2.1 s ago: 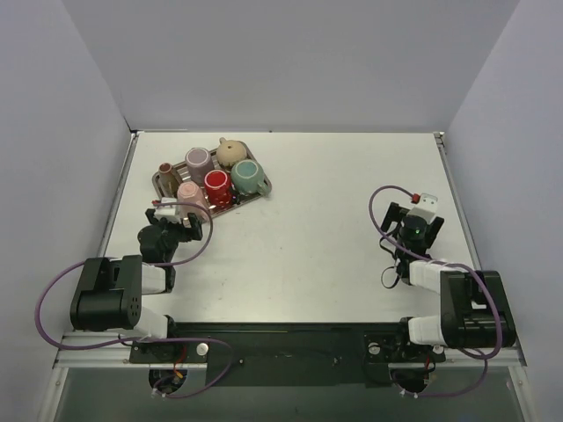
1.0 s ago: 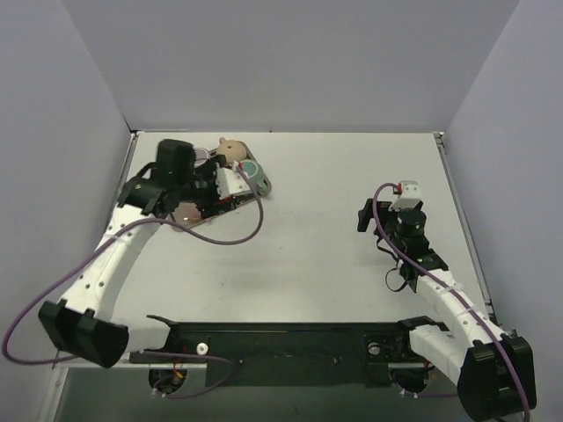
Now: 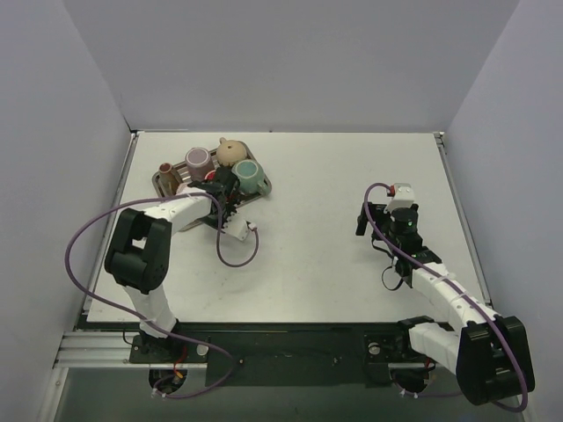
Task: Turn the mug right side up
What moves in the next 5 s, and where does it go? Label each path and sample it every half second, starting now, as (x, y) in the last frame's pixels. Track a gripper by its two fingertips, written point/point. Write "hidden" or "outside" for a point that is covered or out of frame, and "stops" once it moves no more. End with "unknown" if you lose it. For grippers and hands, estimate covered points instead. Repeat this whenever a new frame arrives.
pink mug: (192, 199) hidden hidden (252, 200) (281, 197) (369, 220) (374, 220) stops
red mug: (218, 187) (218, 187) (218, 187) (218, 187) (218, 187) (218, 187) hidden hidden hidden (238, 179) (262, 195)
robot's left gripper: (206, 211)/(202, 218) (206, 204)/(205, 206) (223, 160)/(225, 164) (251, 176)/(252, 179) (240, 158)/(255, 177) (232, 173)/(240, 198) (237, 184)/(232, 205) (232, 191)/(226, 203) (227, 190)/(227, 192) (248, 156)/(250, 160) (265, 165)/(266, 168)
robot's right gripper: (359, 218)/(388, 219) (355, 217)/(383, 217) (281, 199)/(304, 185) (259, 196)/(272, 186) (272, 196)/(273, 196) (356, 219)/(357, 219) (353, 216)/(370, 214) (357, 211)/(378, 209) (350, 212)/(371, 208) (293, 202)/(313, 193) (253, 194)/(255, 192)

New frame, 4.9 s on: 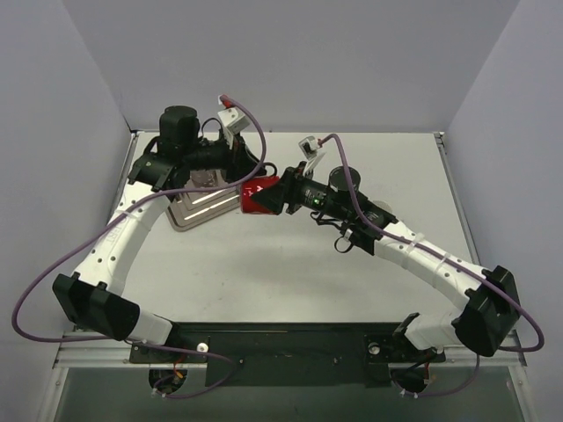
red mug: (259, 195) (295, 208) (336, 229) (340, 228) (340, 227) (340, 227) (340, 227) hidden (340, 227) stops
green mug: hidden (249, 177) (249, 177) (249, 177) hidden hidden (252, 189) (258, 181) (264, 187) (279, 194) (302, 218)
robot's left gripper: (266, 168)/(268, 171) (244, 154)/(262, 175) (231, 162)/(245, 187) (257, 177)/(256, 204) (272, 179)/(262, 200) (264, 181)/(264, 183) (266, 164)/(266, 166) (262, 151)/(264, 153) (267, 157)/(269, 159) (261, 149)/(278, 164) (190, 133)/(216, 146)
robot's right gripper: (252, 196)/(259, 192) (286, 207)/(287, 206) (324, 232)/(325, 232) (320, 218)/(340, 215) (350, 227)/(372, 226) (350, 225)/(372, 223) (326, 216)/(347, 212) (258, 212)/(276, 206) (259, 198)/(279, 190) (257, 196)/(257, 196) (287, 236)/(288, 236)

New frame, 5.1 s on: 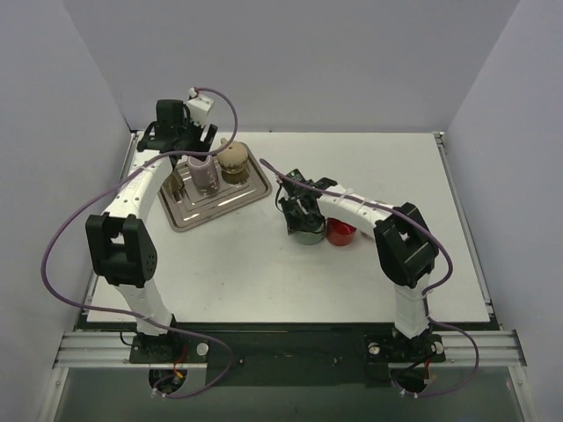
small brown mug: (171, 178) (171, 178) (171, 178) (171, 178) (172, 178) (185, 170) (213, 147) (233, 157) (289, 200) (315, 258) (315, 258)
robot's left gripper: (180, 137)/(206, 148) (140, 149)/(168, 153) (152, 175)/(170, 175) (162, 183)/(175, 183) (169, 182)/(170, 182) (161, 178)/(162, 178) (206, 159)/(206, 159) (237, 179)/(238, 179) (176, 168)/(201, 170) (172, 162)/(199, 163) (181, 148)/(207, 150)
robot's right gripper: (290, 233)/(291, 232) (283, 229)/(297, 225) (284, 221)/(299, 216) (288, 223)/(304, 217) (290, 223)/(306, 217) (291, 215)/(308, 209) (235, 176)/(251, 174) (231, 160)/(232, 160) (282, 211)/(284, 210) (302, 265)/(304, 264) (297, 271)/(308, 265)

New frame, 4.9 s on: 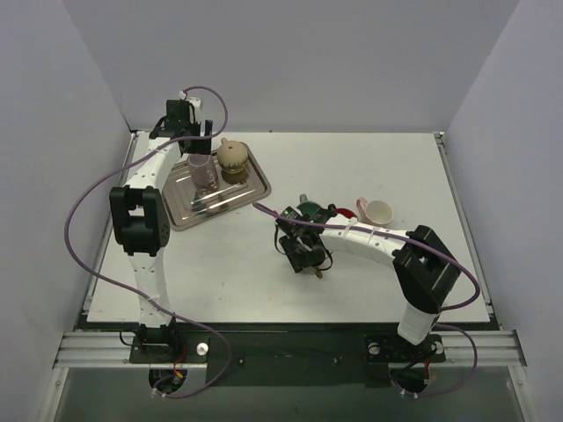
lilac mug: (201, 169) (202, 172) (202, 174) (201, 180) (193, 195) (190, 204) (193, 206) (195, 204) (193, 203) (189, 200) (200, 181)
robot's left gripper: (180, 147)/(207, 149) (189, 151)/(214, 153) (192, 158)/(217, 161) (192, 167)/(216, 173) (187, 179)/(206, 191) (191, 187)/(201, 203) (198, 189)/(205, 210) (211, 179)/(221, 199) (209, 186)/(216, 204) (209, 195)/(209, 197) (210, 157)/(212, 160)
robot's right gripper: (299, 271)/(307, 267) (293, 269)/(311, 261) (294, 268)/(312, 260) (294, 266)/(312, 258) (295, 262)/(314, 253) (298, 261)/(316, 252) (302, 255)/(321, 246) (304, 254)/(323, 245) (307, 258)/(326, 249) (307, 256)/(326, 247) (299, 234)/(319, 223)

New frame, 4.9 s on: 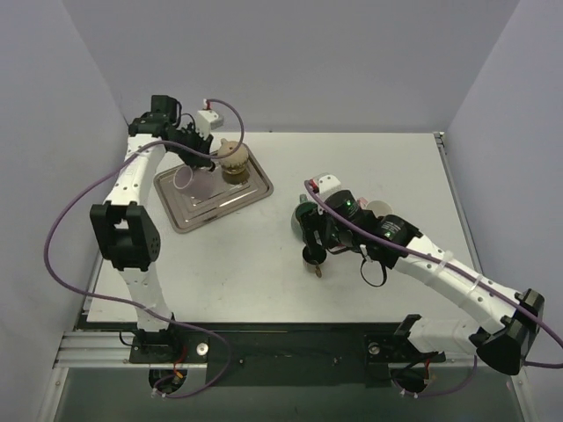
lilac mug: (195, 181) (228, 178) (249, 185) (313, 224) (369, 262) stops
round tan mug: (233, 156) (233, 156) (233, 156) (233, 156) (233, 156) (233, 156) (229, 164) (215, 184) (204, 196) stops
robot's left gripper: (210, 162)/(212, 165) (240, 148)/(241, 150) (246, 144)/(250, 156) (194, 143)/(218, 152) (198, 143)/(223, 151) (220, 133)/(245, 137) (223, 143)/(246, 151) (207, 171)/(220, 189) (208, 164)/(221, 181) (208, 165)/(227, 177) (231, 189)/(243, 201)
robot's right gripper: (304, 238)/(324, 227) (241, 201)/(261, 189) (237, 186)/(237, 186) (316, 224)/(316, 224) (355, 270)/(355, 270) (340, 263)/(356, 262) (341, 261)/(358, 260) (343, 259)/(360, 258) (345, 262)/(363, 260) stops

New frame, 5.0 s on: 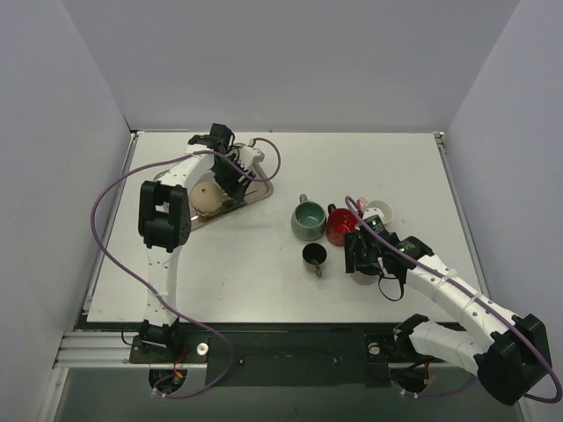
round tan mug: (206, 197) (206, 197) (214, 185) (236, 170) (260, 177) (274, 210) (283, 255) stops
robot's left gripper: (232, 189)/(243, 201) (224, 190)/(226, 194) (228, 172)/(231, 176) (249, 142)/(252, 145) (264, 150)/(266, 154) (210, 145)/(231, 155) (155, 190)/(182, 192) (158, 199)/(186, 201) (161, 199)/(188, 200) (152, 205)/(180, 202) (152, 217)/(179, 211)
robot's right gripper: (348, 265)/(365, 264) (348, 266)/(365, 264) (344, 248)/(368, 243) (271, 202)/(290, 192) (246, 184)/(253, 179) (262, 216)/(264, 215) (266, 268)/(267, 266) (267, 271)/(271, 269) (265, 258)/(290, 242) (388, 205)/(421, 213) (411, 233)/(439, 249)

